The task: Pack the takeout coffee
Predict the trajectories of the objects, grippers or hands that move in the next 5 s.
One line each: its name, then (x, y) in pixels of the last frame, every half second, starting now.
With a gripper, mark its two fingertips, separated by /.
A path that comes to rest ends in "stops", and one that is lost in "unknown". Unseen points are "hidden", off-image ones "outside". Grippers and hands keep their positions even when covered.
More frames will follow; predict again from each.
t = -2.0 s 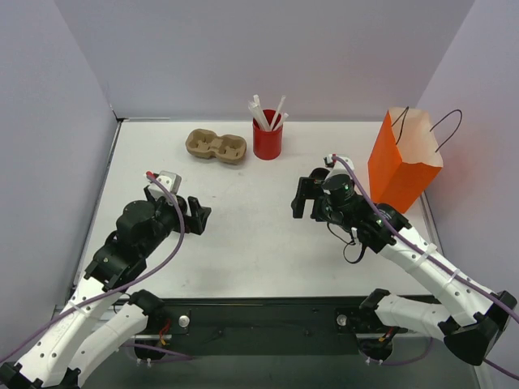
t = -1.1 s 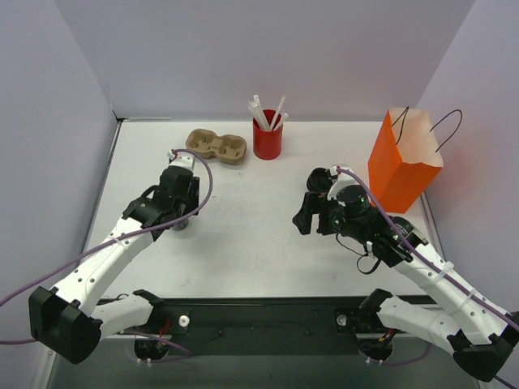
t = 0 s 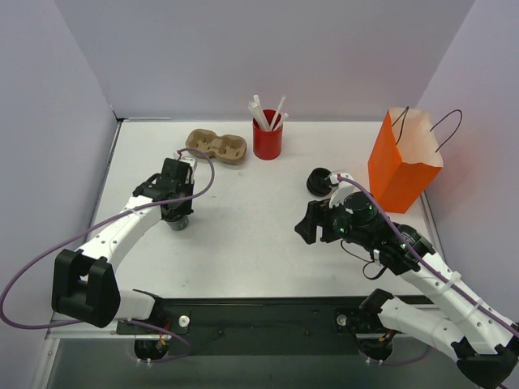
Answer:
dark translucent coffee cup: (176, 213) (176, 213) (176, 213) (176, 213) (175, 212) (175, 207) (190, 200) (221, 198) (249, 214) (259, 219) (259, 219)
robot's left gripper: (183, 209)/(188, 209) (184, 209)/(187, 209) (185, 209)/(188, 210) (186, 209)/(189, 210) (186, 203)/(186, 203) (183, 198)/(183, 198) (185, 181)/(185, 181) (240, 195)/(240, 195) (267, 219)/(267, 219) (266, 202)/(286, 213) (215, 196)/(243, 210)
robot's right gripper: (297, 228)/(314, 223) (296, 229)/(313, 223) (296, 229)/(313, 224) (295, 230)/(313, 225) (295, 231)/(313, 225) (295, 231)/(312, 226) (295, 231)/(312, 226) (312, 224)/(331, 221) (326, 223)/(345, 221) (324, 223)/(345, 221) (319, 190)/(334, 191)

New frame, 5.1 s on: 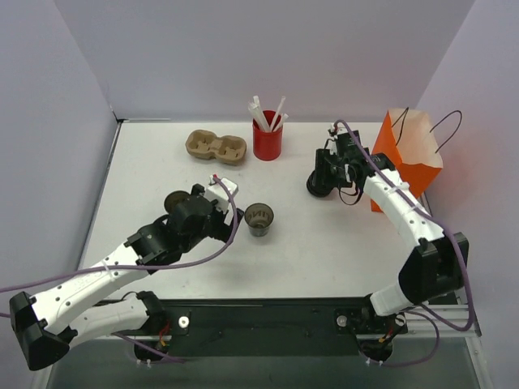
black coffee lid: (320, 182) (320, 182) (320, 181) (319, 176) (318, 172) (307, 173) (275, 184) (244, 195) (242, 198) stops
robot's left gripper: (212, 204)/(238, 221) (205, 198)/(233, 217) (209, 200)/(236, 219) (210, 200)/(237, 219) (211, 201)/(237, 220) (213, 206)/(237, 221) (227, 209)/(239, 229) (235, 211)/(244, 228) (239, 206)/(247, 220) stops
robot's right gripper: (315, 182)/(328, 183) (308, 173)/(318, 173) (310, 178)/(316, 178) (311, 181)/(313, 181) (312, 177)/(314, 177) (286, 174)/(287, 174) (248, 190)/(248, 191) (241, 193)/(241, 193) (244, 195)/(243, 196) stops

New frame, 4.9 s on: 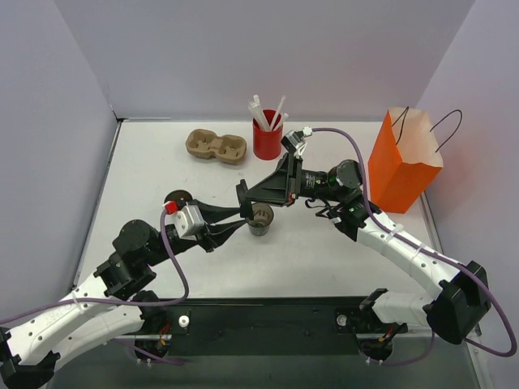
black coffee lid: (244, 199) (243, 200) (243, 200) (241, 198) (238, 192) (256, 210) (259, 215) stops
robot's left gripper: (241, 208)/(246, 219) (236, 206)/(243, 220) (243, 208)/(248, 218) (242, 212)/(242, 212) (244, 196)/(244, 196) (264, 212)/(264, 212) (266, 215)/(266, 215) stops
robot's right gripper: (246, 197)/(245, 197) (246, 198)/(245, 198) (245, 198)/(245, 199) (250, 196)/(249, 202) (289, 206)/(308, 206) (302, 218)/(324, 216) (306, 221)/(328, 218) (309, 222)/(331, 219) (311, 223)/(333, 220) stops

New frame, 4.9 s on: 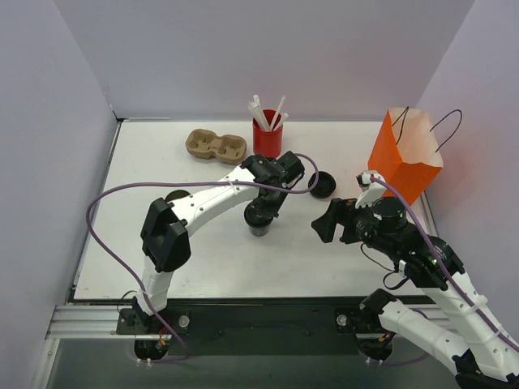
robot's left gripper: (266, 217)/(266, 217) (262, 215)/(272, 221) (257, 191)/(274, 196) (232, 205)/(250, 208) (224, 204)/(241, 205) (222, 205)/(239, 206) (230, 209)/(245, 210) (235, 212)/(250, 214) (238, 213)/(250, 214) (241, 213)/(253, 214) (244, 213)/(254, 215)
robot's right gripper: (314, 223)/(336, 220) (314, 224)/(337, 221) (307, 224)/(328, 221) (272, 214)/(292, 215) (263, 210)/(282, 213) (257, 211)/(271, 212) (252, 216)/(262, 216) (254, 216)/(262, 216) (254, 216)/(264, 216) (258, 213)/(268, 213) (262, 217)/(270, 218)

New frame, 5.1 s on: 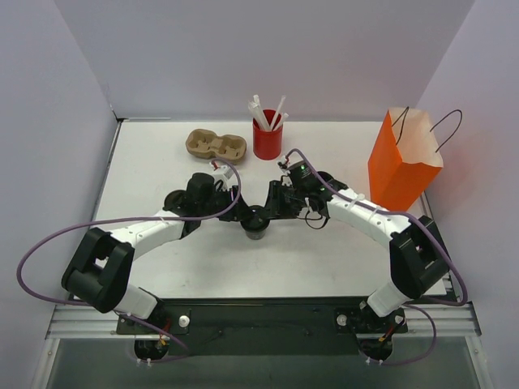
dark translucent coffee cup: (255, 223) (256, 223) (258, 223) (260, 222) (262, 220) (263, 219) (263, 218) (262, 217) (264, 216) (266, 215) (268, 213)
black coffee lid: (255, 218) (256, 218) (258, 218) (260, 216) (262, 215) (263, 213) (263, 212) (262, 212) (264, 211) (266, 209) (268, 208)
robot's left gripper: (244, 214)/(254, 215) (245, 214)/(254, 214) (246, 214)/(255, 214) (248, 213)/(257, 213) (250, 211)/(259, 211) (252, 209)/(260, 209) (252, 209)/(261, 210) (252, 209)/(260, 210) (254, 208)/(263, 208) stops
robot's right gripper: (262, 217)/(269, 218) (263, 217)/(269, 218) (264, 219)/(270, 220) (265, 217)/(270, 219) (268, 216)/(273, 219) (271, 207)/(280, 210) (270, 213)/(276, 215) (270, 213)/(274, 215) (273, 211)/(279, 214) (281, 204)/(285, 206) (279, 203)/(281, 204)

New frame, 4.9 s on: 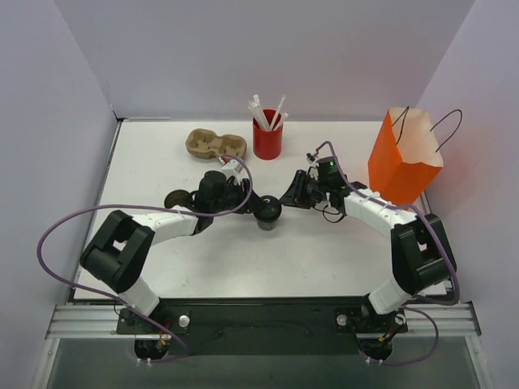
dark translucent coffee cup: (268, 213) (268, 213) (270, 214) (270, 214) (270, 213) (269, 213) (269, 214) (268, 218) (266, 222) (266, 223) (270, 226)
black coffee lid: (268, 208) (268, 207) (271, 208) (271, 208) (271, 207) (270, 207) (270, 209) (268, 213) (266, 217) (266, 218) (272, 221)
robot's left gripper: (257, 205)/(265, 206) (257, 205)/(266, 205) (260, 207)/(269, 208) (259, 209)/(270, 209) (260, 208)/(270, 208) (260, 208)/(269, 208) (260, 206)/(270, 206) (251, 209)/(265, 210) (243, 207)/(266, 210) (217, 194)/(244, 197) (194, 209)/(221, 216)
robot's right gripper: (279, 203)/(282, 204) (278, 202)/(280, 203) (282, 206)/(284, 207) (282, 208)/(284, 209) (281, 209)/(283, 210) (281, 210)/(282, 210) (278, 213)/(282, 215) (283, 213)/(289, 214) (275, 214)/(284, 215) (272, 216)/(282, 218) (278, 220)/(278, 220)

